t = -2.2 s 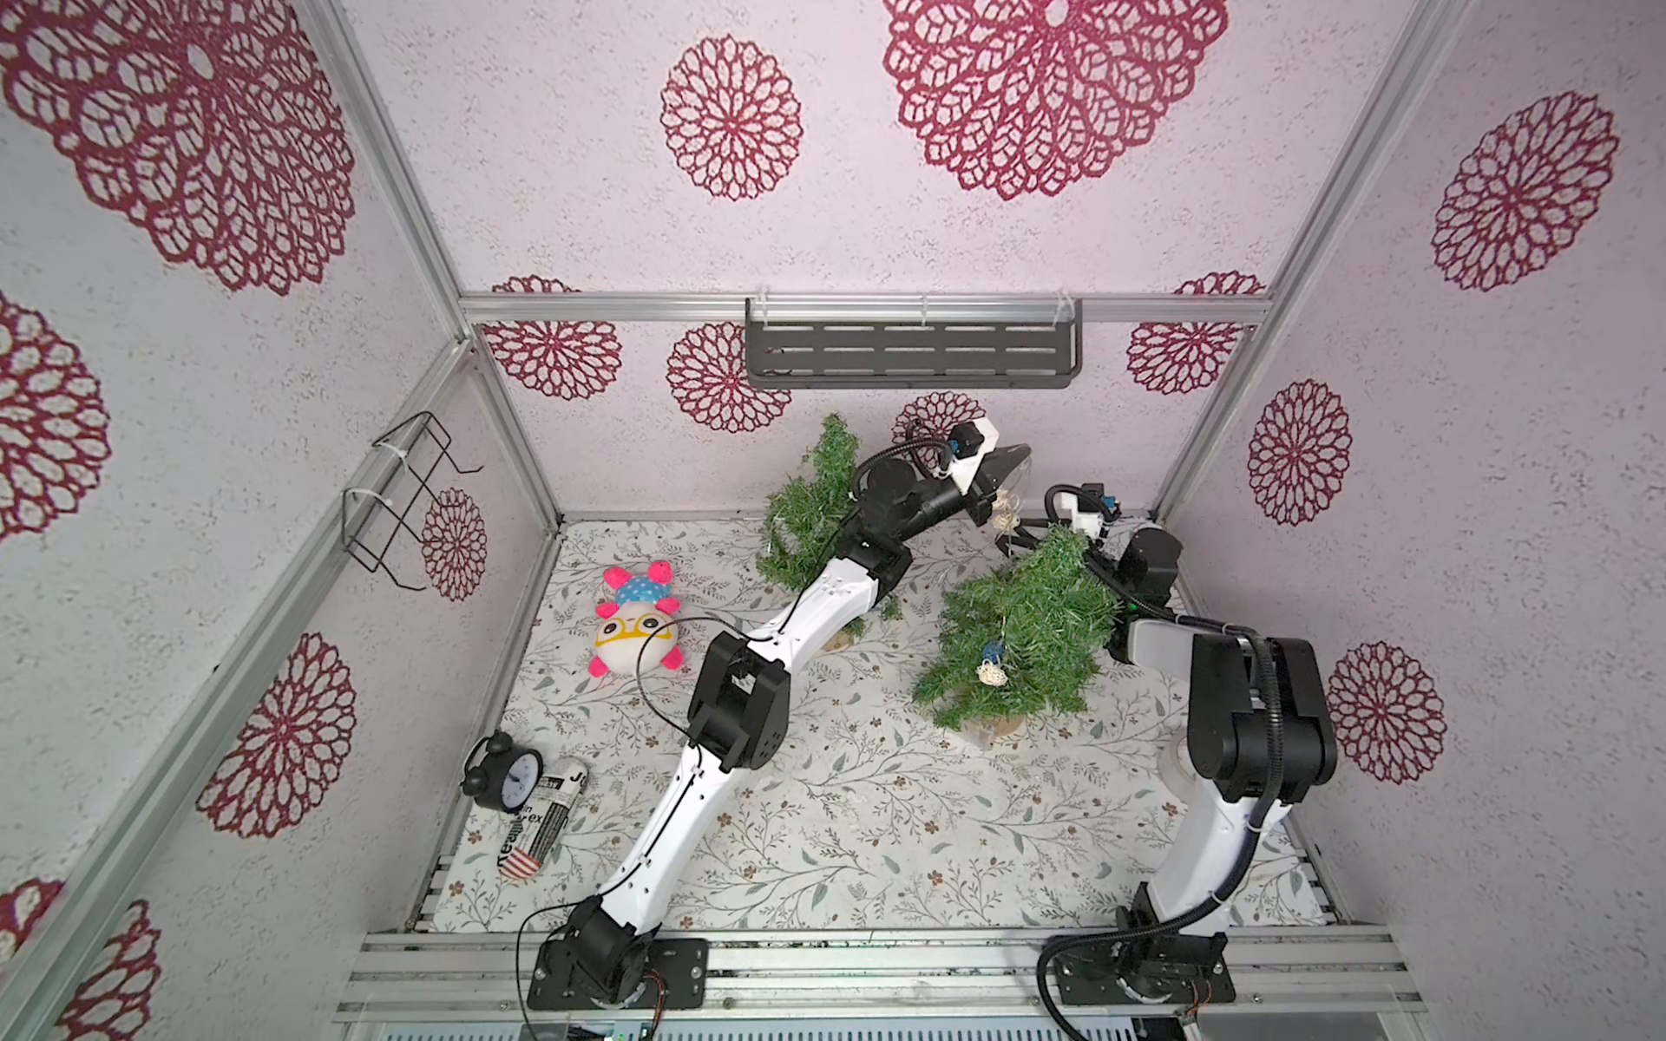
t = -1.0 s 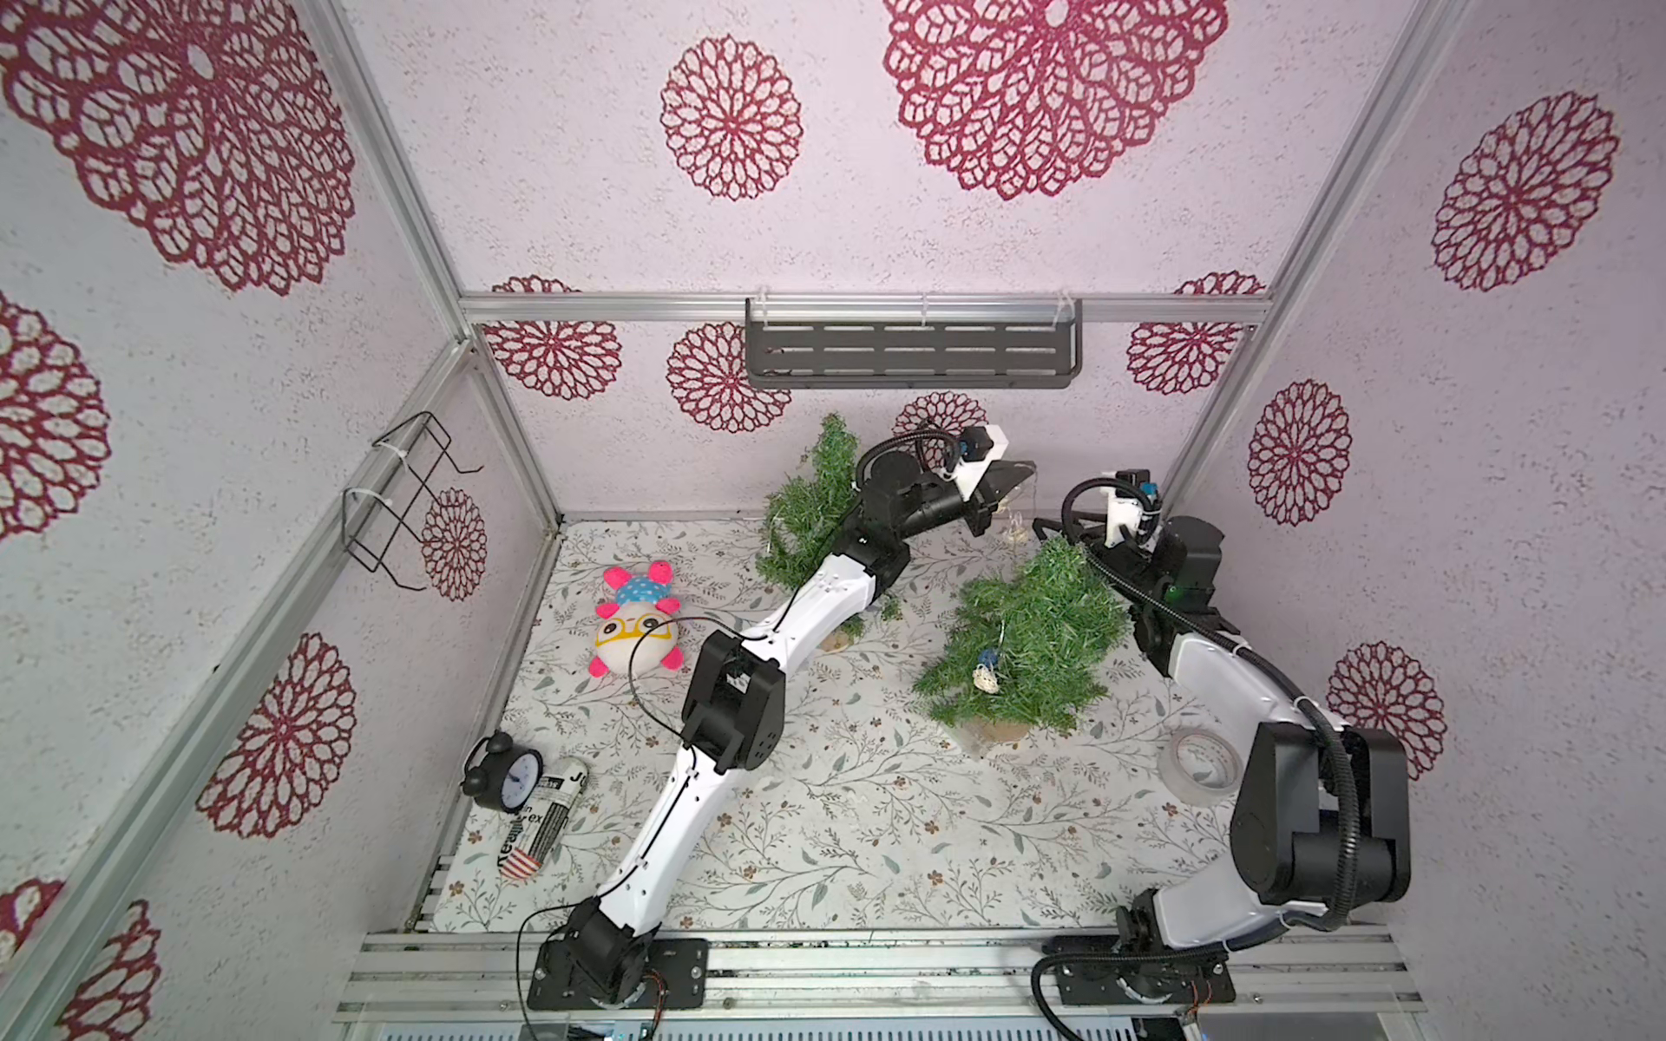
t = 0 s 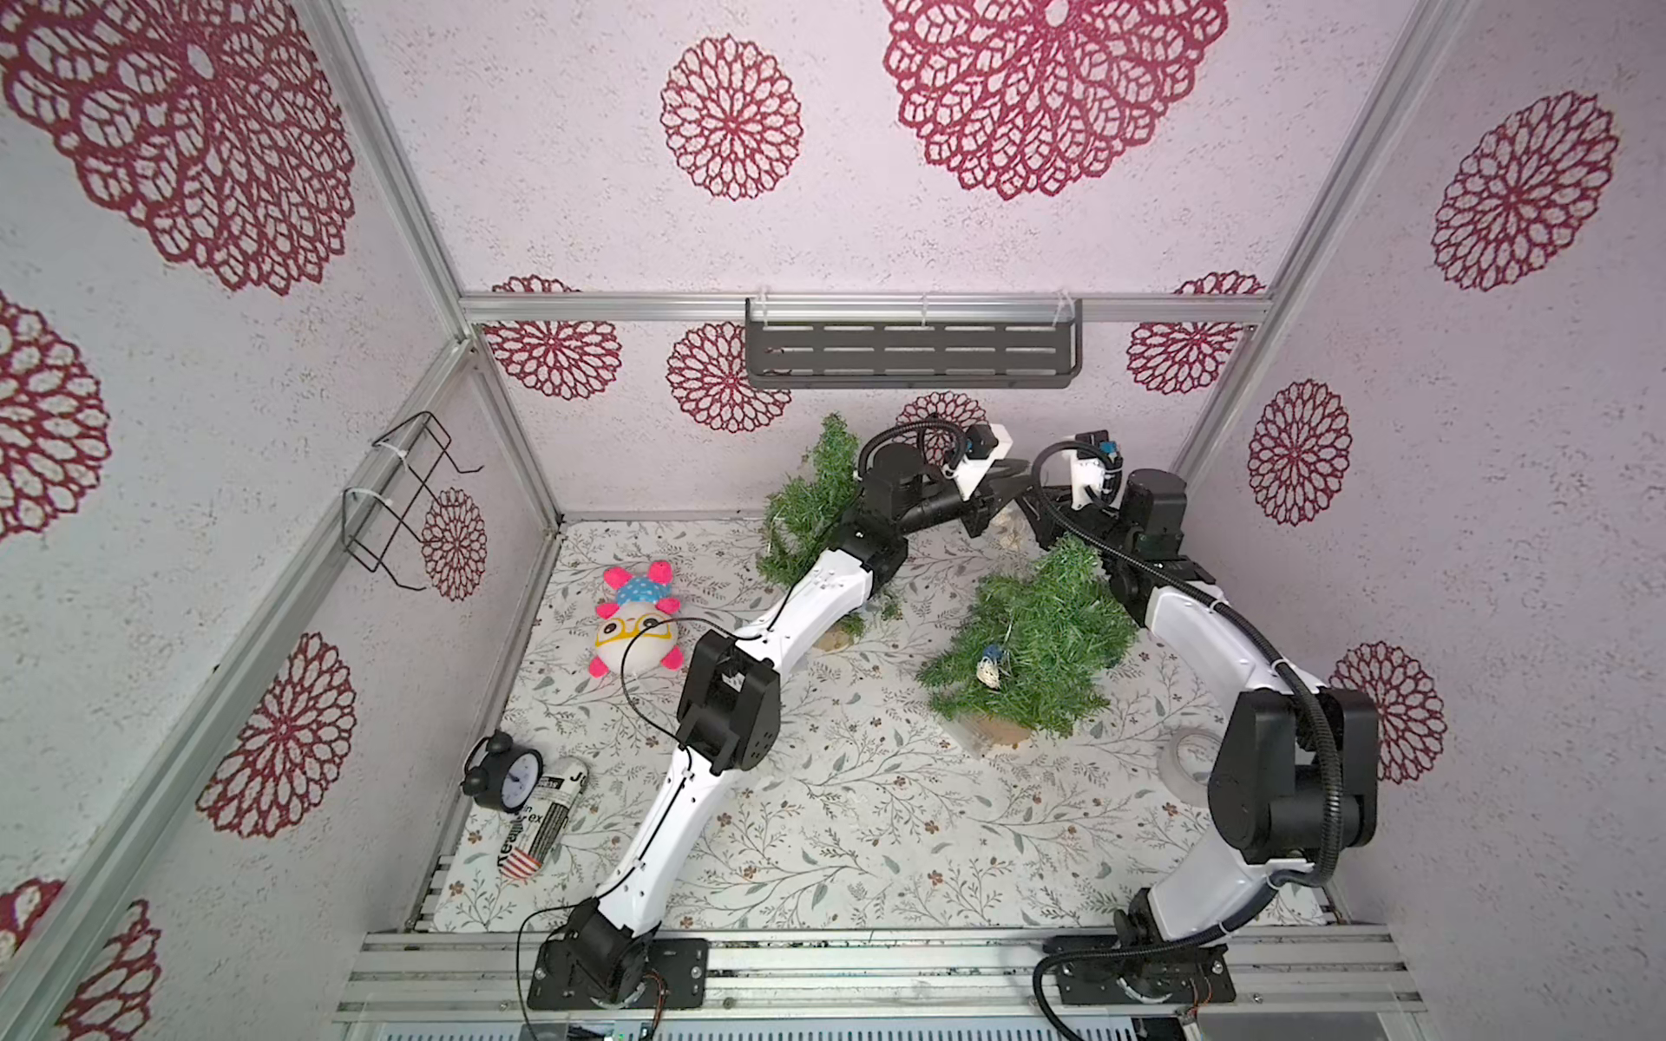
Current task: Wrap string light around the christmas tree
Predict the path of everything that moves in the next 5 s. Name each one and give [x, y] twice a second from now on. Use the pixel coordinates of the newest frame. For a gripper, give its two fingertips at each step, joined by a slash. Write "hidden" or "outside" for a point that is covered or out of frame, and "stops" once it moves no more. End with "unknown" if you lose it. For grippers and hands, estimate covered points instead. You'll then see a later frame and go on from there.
string light with rattan balls: [1005, 619] [1016, 591] [1016, 586] [1014, 589] [1012, 594] [1010, 599] [1006, 599] [994, 614] [992, 614] [995, 624] [999, 633]
robot's left gripper: [1028, 464]/[1036, 478] [988, 465]/[1011, 496] [959, 529]/[985, 561] [978, 536]/[980, 537] [989, 485]/[990, 486] [1013, 519]/[1014, 520] [1014, 456]/[1015, 457] [969, 467]/[970, 468] [983, 464]/[984, 465] [1003, 476]/[1004, 477] [1000, 477]/[1008, 488]
robot's right gripper: [1018, 492]/[1026, 490] [1061, 461]/[1063, 461] [1060, 450]/[1062, 450] [1052, 452]/[1053, 452] [1045, 451]/[1051, 450] [1042, 462]/[1049, 461] [1037, 465]/[1049, 464] [1038, 472]/[1073, 468] [1049, 491]/[1077, 487] [1008, 489]/[1034, 480] [1005, 489]/[1007, 488]

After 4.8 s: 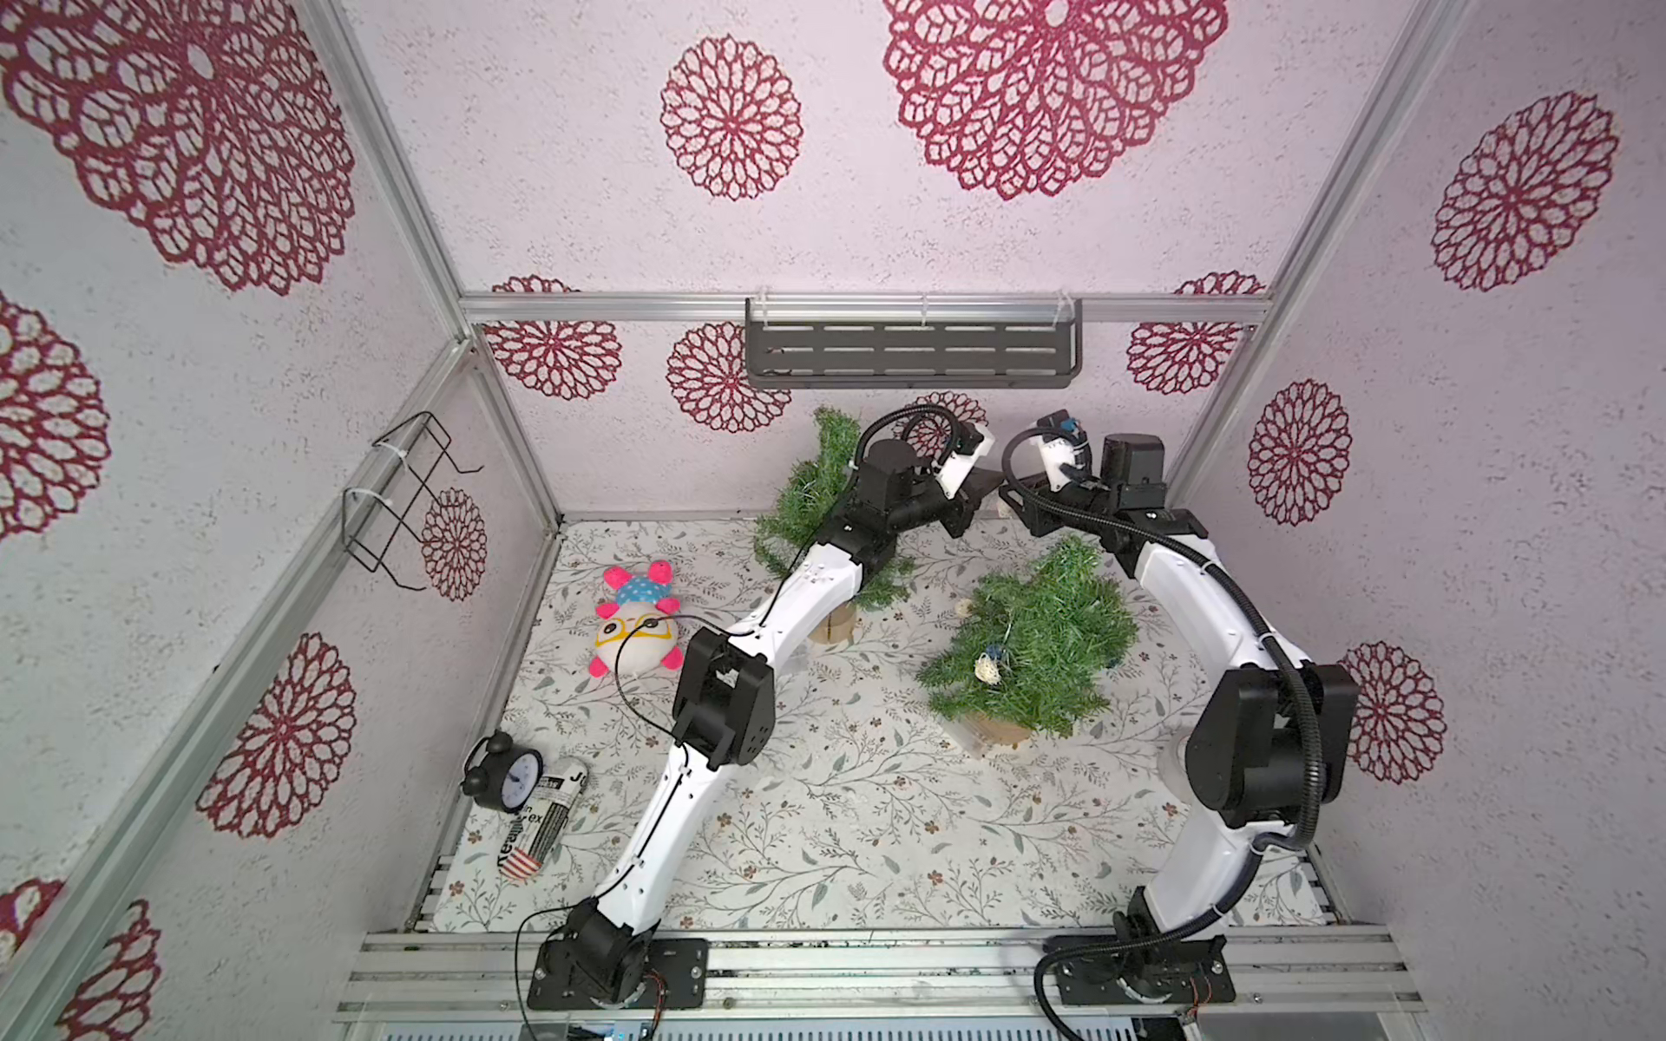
string light with rattan balls: [997, 630] [1002, 638] [1014, 641] [1026, 645] [1024, 651] [1020, 656] stops
robot's left gripper: [1005, 478]/[1005, 479] [977, 466]/[1003, 494] [947, 500]/[984, 535] [1008, 584]/[1050, 629] [1025, 572]/[1048, 592] [985, 601]/[1022, 641] [999, 612]/[1030, 652] [961, 636]/[993, 670] [904, 639]/[942, 670] [902, 593]/[947, 622] [915, 601]/[965, 634]
robot's right gripper: [1001, 490]/[1013, 485] [1066, 473]/[1068, 473] [1171, 499]/[1174, 499] [1187, 512]/[1189, 512] [1101, 592]/[1105, 589] [1073, 617]/[1076, 614] [1049, 634]/[1058, 623] [1052, 654]/[1075, 643] [1008, 696]/[1025, 677] [980, 733]/[1000, 717] [1020, 690]/[1060, 673]

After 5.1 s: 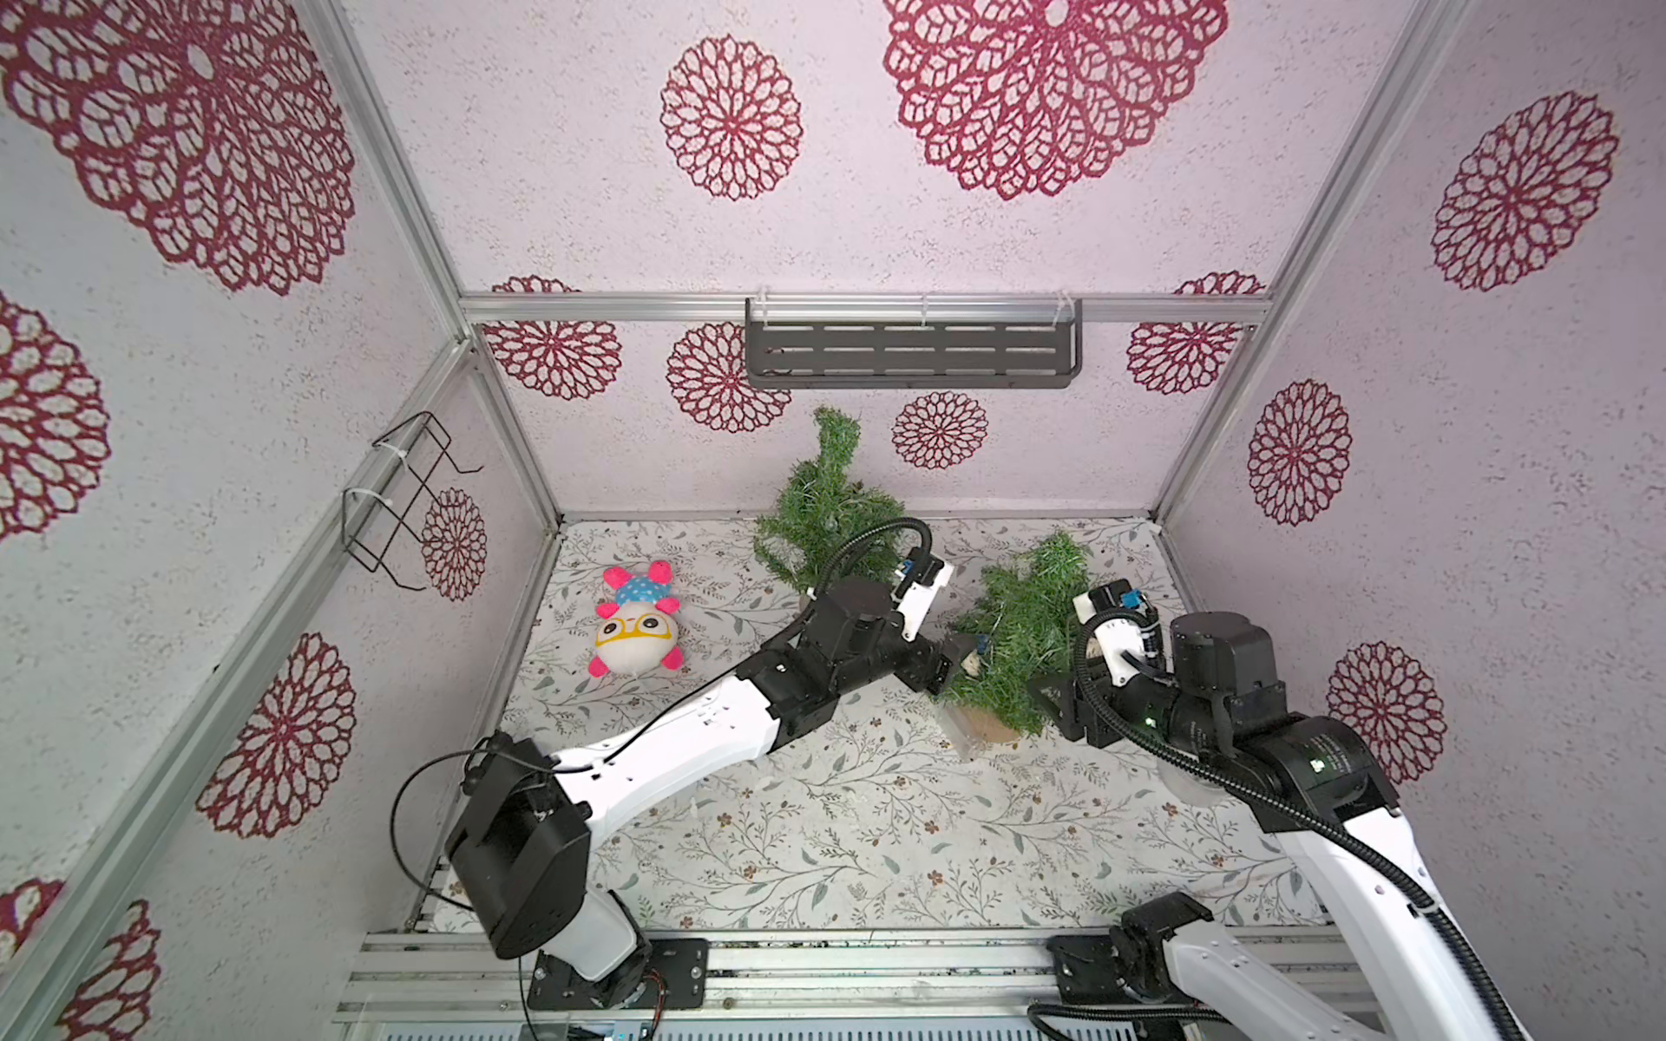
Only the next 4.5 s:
string light with rattan balls: [1015, 658] [1031, 658] [1026, 656] [1046, 660] [1059, 661] [1066, 659] [1055, 677] stops
robot's left gripper: [925, 604]/[976, 640] [956, 632]/[1002, 670] [944, 626]/[988, 664] [996, 616]/[1042, 656] [1039, 617]/[1069, 644] [1058, 624]/[1076, 640] [991, 640]/[1030, 675] [942, 633]/[991, 676] [682, 650]/[750, 657] [561, 695]/[630, 680]
robot's right gripper: [1028, 687]/[1070, 671] [1049, 709]/[1096, 706] [1059, 622]/[1112, 617] [1109, 610]/[1157, 618] [1107, 608]/[1148, 622] [1103, 616]/[1136, 628] [1129, 590]/[1176, 605] [1129, 609]/[1168, 630] [1142, 657]/[1182, 683] [1098, 665]/[1148, 679]

